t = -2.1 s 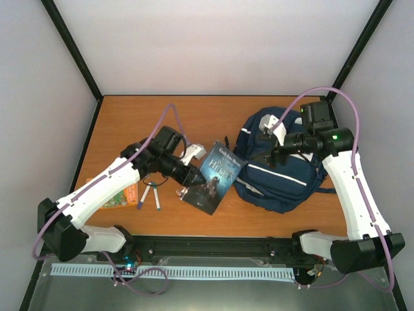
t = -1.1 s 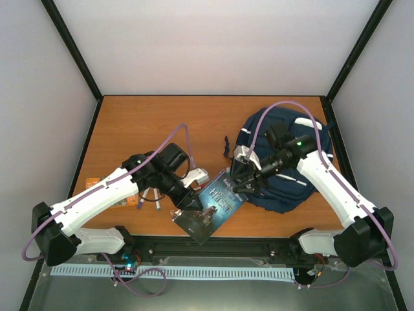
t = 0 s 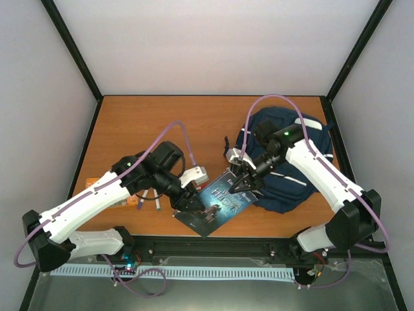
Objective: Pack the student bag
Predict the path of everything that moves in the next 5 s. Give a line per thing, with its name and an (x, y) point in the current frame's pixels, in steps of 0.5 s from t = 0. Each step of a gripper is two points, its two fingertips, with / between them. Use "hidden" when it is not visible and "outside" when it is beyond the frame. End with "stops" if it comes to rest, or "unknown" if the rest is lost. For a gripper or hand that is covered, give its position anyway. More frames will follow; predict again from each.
dark blue paperback book: (215, 203) (220, 196) (217, 192) (213, 181) (213, 180) (217, 183) (225, 190) (248, 186) (265, 181) (268, 173) (266, 167)
left gripper: (205, 209)/(203, 211) (205, 209)/(203, 211) (202, 207)/(200, 209) (202, 198)/(200, 200) (206, 197)/(204, 199) (210, 200)/(208, 202) (218, 205)/(216, 206) (242, 199)/(240, 201) (261, 189)/(259, 191) (269, 177)/(267, 179) (267, 167)/(265, 170)
right gripper: (231, 185)/(230, 192) (234, 181)/(234, 187) (239, 172)/(239, 184) (252, 184)/(255, 191) (268, 198)/(272, 201) (271, 192)/(275, 196) (279, 170)/(282, 174) (281, 164)/(284, 167) (282, 164)/(285, 167) (283, 167)/(286, 170) (283, 168)/(287, 171)

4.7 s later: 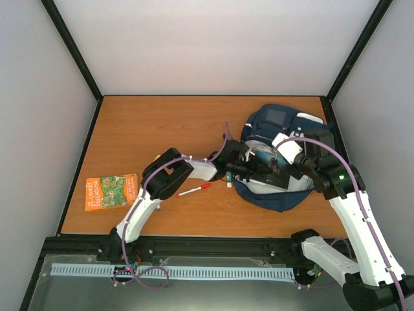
dark blue paperback book: (269, 169) (263, 169) (258, 173) (257, 174) (257, 174) (257, 174) (257, 173) (263, 164) hidden hidden hidden
navy backpack: (284, 157) (281, 158) (276, 161) stops
left gripper: (272, 171)/(270, 173) (263, 167)/(261, 172) (254, 172)/(253, 179) (252, 179)/(251, 186) (250, 186)/(249, 193) (251, 187)/(249, 194) (252, 183)/(250, 191) (261, 174)/(259, 181) (262, 173)/(260, 181) (248, 178)/(247, 187) (210, 181)/(210, 190)
right gripper: (283, 168)/(287, 171) (282, 168)/(286, 171) (280, 169)/(283, 172) (279, 171)/(283, 174) (279, 172)/(282, 176) (278, 174)/(281, 177) (278, 176)/(281, 179) (278, 179)/(281, 182) (277, 180)/(280, 183) (275, 183)/(278, 186) (269, 191)/(272, 195)

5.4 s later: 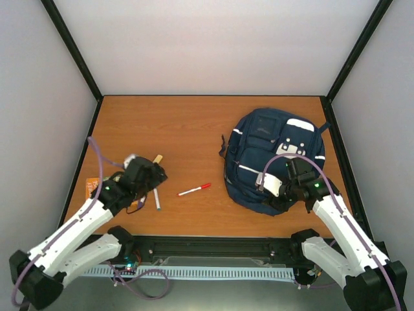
yellow highlighter: (153, 167) (153, 166) (162, 165) (171, 163) (179, 156) (186, 150) hidden hidden (211, 139) (212, 139) (212, 155)
left gripper: (164, 170)/(166, 178) (160, 154)/(158, 164) (172, 157)/(168, 166) (184, 159)/(178, 168) (185, 149)/(179, 155) (188, 140)/(182, 146) (202, 141)/(198, 147) (219, 145)/(215, 151) (217, 142)/(210, 144) (218, 141)/(209, 144) (193, 149)/(184, 155)

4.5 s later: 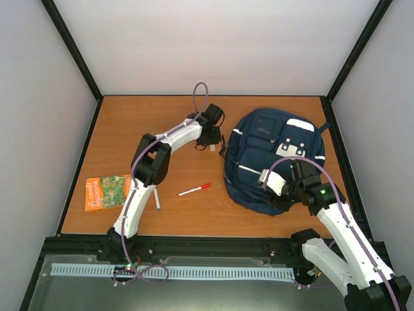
orange Treehouse book: (112, 192) (112, 192) (112, 192) (112, 192) (112, 192) (116, 179) (122, 162) (143, 140) (140, 137) (136, 135) (133, 132)
yellow highlighter: (212, 139) (212, 155) (211, 171) (211, 181) stops
left gripper: (218, 141)/(209, 144) (193, 149)/(184, 155) (169, 158)/(159, 166) (146, 167)/(136, 179) (126, 178)/(116, 194) (125, 168)/(115, 183) (129, 152)/(120, 164) (155, 136)/(146, 142) (177, 149)/(165, 153) (159, 128)/(147, 134) (144, 116)/(132, 126)
right gripper: (263, 198)/(267, 201) (263, 198)/(267, 201) (263, 198)/(267, 201) (263, 197)/(267, 201) (263, 196)/(267, 200) (263, 196)/(266, 199) (263, 196)/(266, 199) (263, 195)/(266, 198) (260, 191)/(263, 195) stops

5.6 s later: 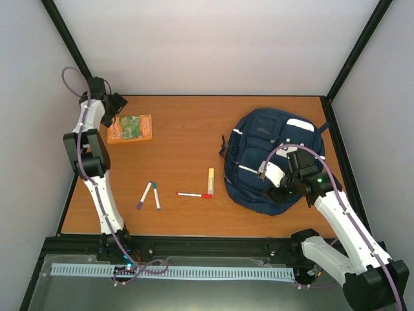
orange Treehouse book: (129, 129) (129, 128) (129, 129) (129, 129) (146, 130) (176, 140) (197, 152) (200, 155) (201, 155) (202, 153) (204, 150)
left gripper: (127, 102)/(115, 118) (127, 102)/(115, 117) (125, 101)/(114, 116) (121, 107)/(111, 119) (140, 109)/(131, 118) (177, 117)/(168, 123) (191, 120)/(188, 128) (183, 132)/(184, 141) (185, 151)/(184, 157) (193, 148)/(189, 155) (202, 145)/(197, 152)
right gripper: (263, 192)/(266, 196) (263, 193)/(266, 196) (263, 194)/(266, 197) (263, 194)/(266, 198) (262, 195)/(265, 198) (256, 184)/(260, 188) (236, 161)/(243, 166) (218, 148)/(226, 154) stops

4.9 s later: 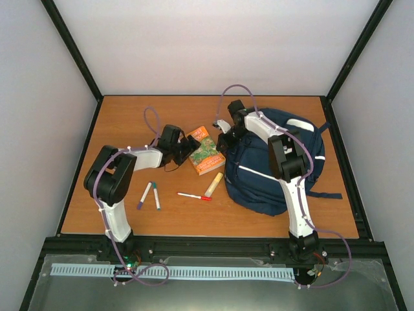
navy backpack: (274, 161) (274, 161) (274, 161) (274, 161) (274, 161) (274, 161) (274, 161) (274, 161) (275, 158) (276, 155) (276, 153)
orange Treehouse book: (204, 150) (203, 150) (202, 143) (203, 132) (202, 155) (201, 167) (201, 170) (205, 175) (224, 190) (247, 194) (268, 174)
left gripper: (201, 143)/(196, 151) (204, 151)/(200, 155) (203, 144)/(199, 148) (201, 135)/(198, 138) (198, 158)/(196, 160) (197, 170)/(194, 171) (198, 172)/(195, 174) (201, 176)/(199, 178) (220, 190)/(218, 191) (242, 193)/(239, 194) (264, 173)/(261, 174)
right gripper: (217, 148)/(224, 153) (217, 148)/(224, 153) (224, 143)/(230, 148) (259, 175)/(265, 180) (268, 199)/(272, 203) (268, 200)/(273, 204) (270, 199)/(273, 202) (270, 201)/(273, 204) (278, 177)/(281, 180) (284, 159)/(288, 162) (285, 156)/(288, 160)

